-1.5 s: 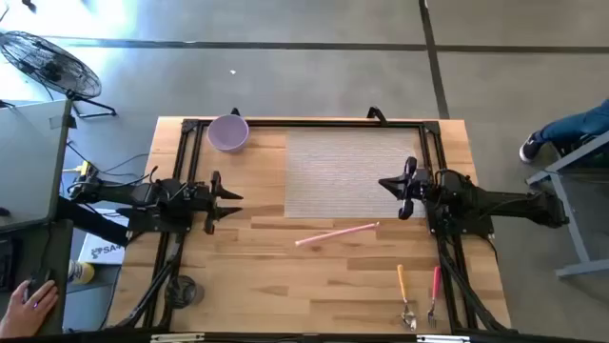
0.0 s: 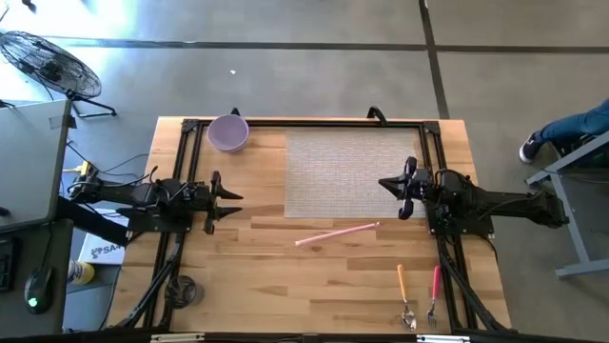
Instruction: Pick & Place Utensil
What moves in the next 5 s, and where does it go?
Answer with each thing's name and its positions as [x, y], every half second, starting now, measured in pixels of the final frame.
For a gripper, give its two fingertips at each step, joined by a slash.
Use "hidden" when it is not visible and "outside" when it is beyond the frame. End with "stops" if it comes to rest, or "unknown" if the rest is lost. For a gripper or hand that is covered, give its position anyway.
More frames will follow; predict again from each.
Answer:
robot's left gripper: [244, 200]/[243, 209] [243, 198]/[242, 207] [243, 178]/[245, 186] [242, 151]/[247, 156] [253, 143]/[259, 148] [252, 134]/[258, 139] [242, 130]/[249, 133] [241, 136]/[248, 139] [240, 138]/[247, 141] [240, 139]/[247, 141] [245, 142]/[247, 142]

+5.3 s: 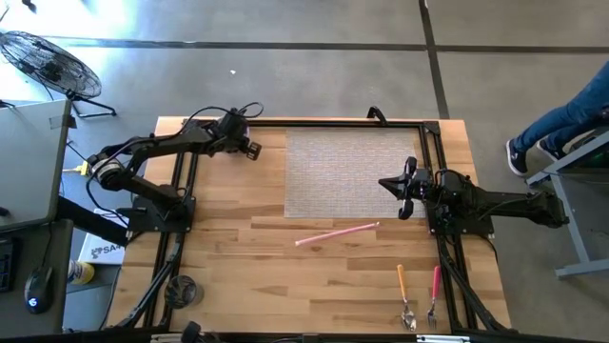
purple bowl: [229, 133] [255, 131] [284, 138] [324, 154] [339, 155] [348, 151] [351, 156] [355, 158] stops
robot's left gripper: [248, 143]/[249, 143] [270, 145]/[270, 145] [295, 155]/[295, 155] [329, 173]/[329, 174] [342, 178]/[342, 178] [349, 169]/[349, 169] [351, 175]/[351, 175] [355, 174]/[355, 176] [355, 164]/[356, 173] [331, 152]/[333, 160] [328, 154]/[330, 162]

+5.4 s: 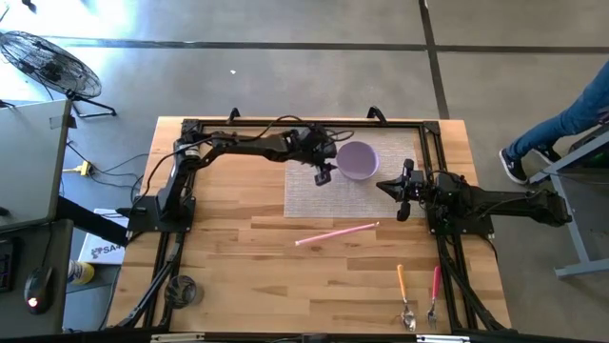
robot's left gripper: [334, 157]/[336, 166] [338, 156]/[340, 164] [332, 149]/[335, 158] [303, 181]/[304, 193] [256, 244]/[256, 257] [200, 264]/[202, 276] [179, 279]/[183, 290] [181, 282]/[185, 293] [197, 276]/[198, 287] [229, 260]/[229, 272] [254, 242]/[254, 253]

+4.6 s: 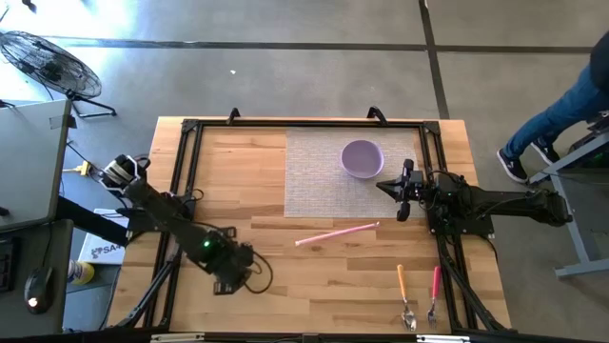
dark translucent cup: hidden hidden [248, 245] [248, 245] [248, 245] [249, 246] [250, 246] [251, 247] [255, 247] [259, 247] [267, 244]
robot's left gripper: [236, 257]/[236, 269] [258, 239]/[257, 250] [230, 236]/[232, 249] [209, 236]/[219, 259] [220, 236]/[228, 260] [238, 241]/[244, 265] [246, 239]/[250, 264] [248, 239]/[253, 264] [253, 238]/[259, 262] [261, 239]/[268, 263] [268, 237]/[274, 258]

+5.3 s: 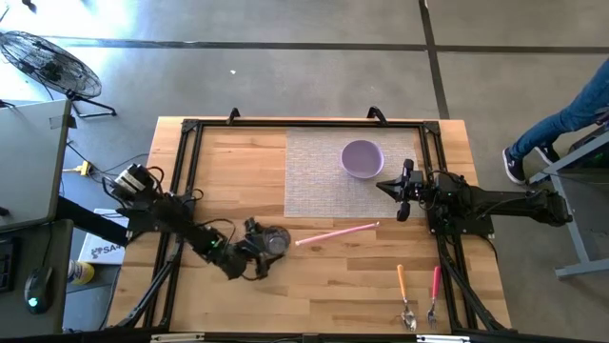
dark translucent cup: [274, 241] [310, 209] [318, 187] [320, 188] [319, 190] [318, 192] [318, 193] [318, 194] [319, 194] [317, 194] [314, 193]
robot's left gripper: [279, 231]/[285, 253] [314, 199]/[320, 222] [318, 182]/[326, 202] [320, 183]/[328, 203] [320, 183]/[328, 204] [317, 185]/[325, 205] [316, 187]/[323, 208] [314, 189]/[320, 211] [313, 191]/[319, 212] [306, 191]/[311, 212] [299, 184]/[306, 205]
robot's right gripper: [377, 185]/[377, 185] [377, 185]/[377, 185] [377, 184]/[377, 184] [383, 176]/[383, 175] [374, 189]/[374, 188] [365, 198]/[365, 188] [359, 206]/[360, 191] [347, 205]/[349, 191] [330, 206]/[336, 187] [318, 212]/[322, 190] [317, 209]/[322, 188]

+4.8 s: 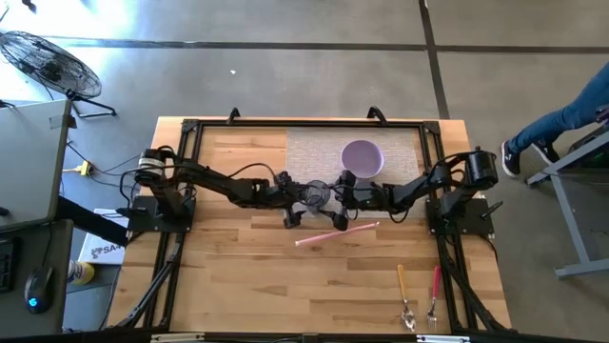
dark translucent cup: [316, 194] [309, 191] [308, 191] [316, 192] [317, 188] [336, 172] [380, 138] [409, 123] [409, 125] [407, 128] [405, 131]
robot's left gripper: [300, 189]/[306, 210] [301, 183]/[309, 204] [299, 182]/[307, 203] [301, 182]/[309, 203] [299, 182]/[308, 203] [286, 195]/[294, 216] [286, 209]/[293, 231] [289, 209]/[296, 231] [290, 210]/[297, 233] stops
robot's right gripper: [318, 210]/[322, 188] [308, 209]/[312, 187] [307, 209]/[312, 188] [310, 208]/[316, 187] [308, 205]/[316, 185] [311, 187]/[323, 168] [366, 136]/[389, 126] [395, 122]/[417, 124] [394, 124]/[414, 131] [392, 126]/[413, 132] [392, 131]/[412, 136]

